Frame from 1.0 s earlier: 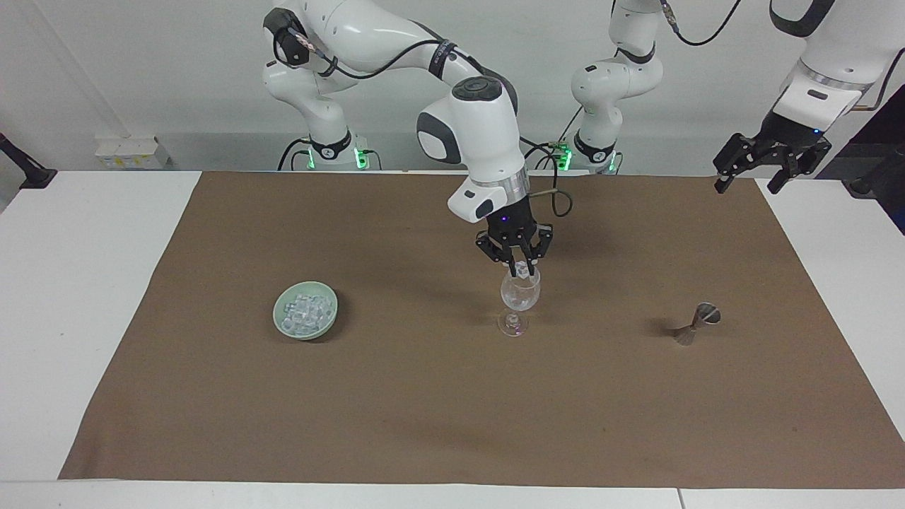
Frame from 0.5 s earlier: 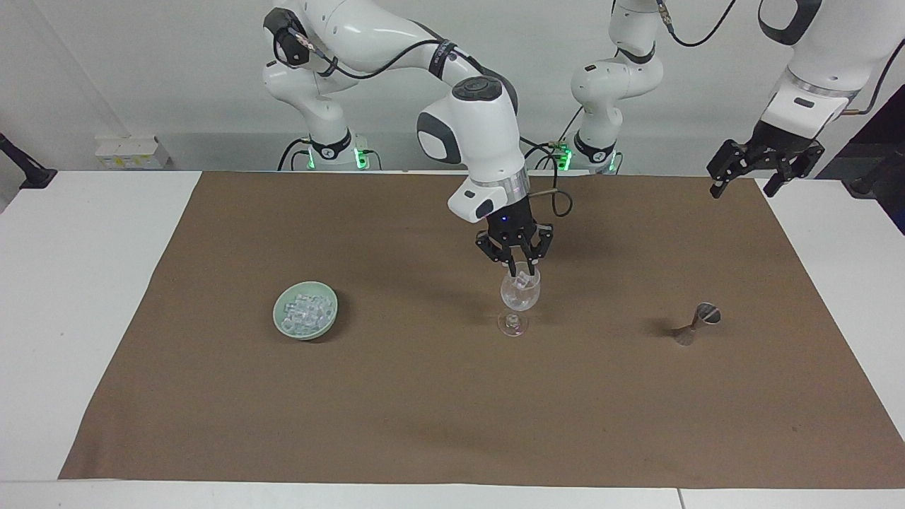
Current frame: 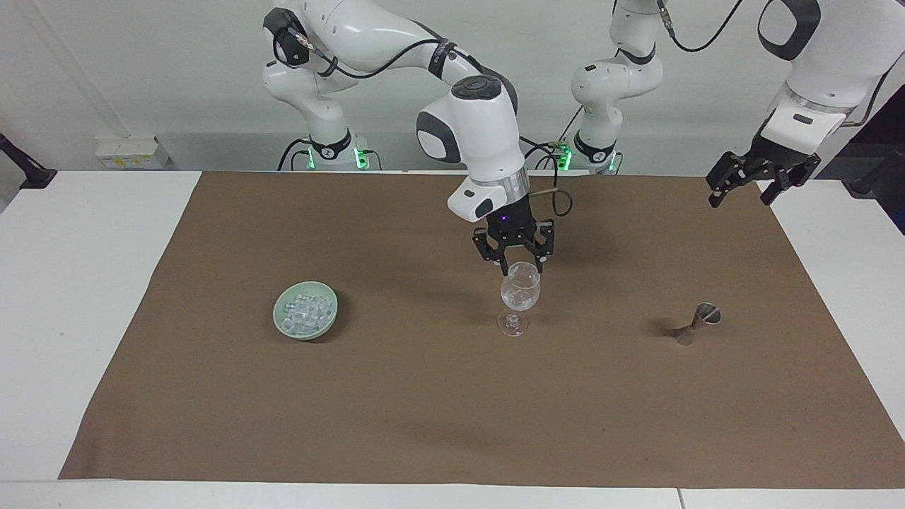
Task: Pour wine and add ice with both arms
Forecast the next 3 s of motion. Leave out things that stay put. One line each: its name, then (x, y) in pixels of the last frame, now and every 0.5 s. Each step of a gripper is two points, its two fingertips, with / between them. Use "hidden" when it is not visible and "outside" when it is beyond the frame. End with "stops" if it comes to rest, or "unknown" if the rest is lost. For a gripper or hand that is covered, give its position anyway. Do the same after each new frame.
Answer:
robot's right gripper: (495, 270)/(538, 267) (424, 257)/(472, 260) (331, 230)/(380, 239) (298, 199)/(345, 213) (279, 196)/(327, 208) (258, 199)/(308, 209) (262, 199)/(312, 208)

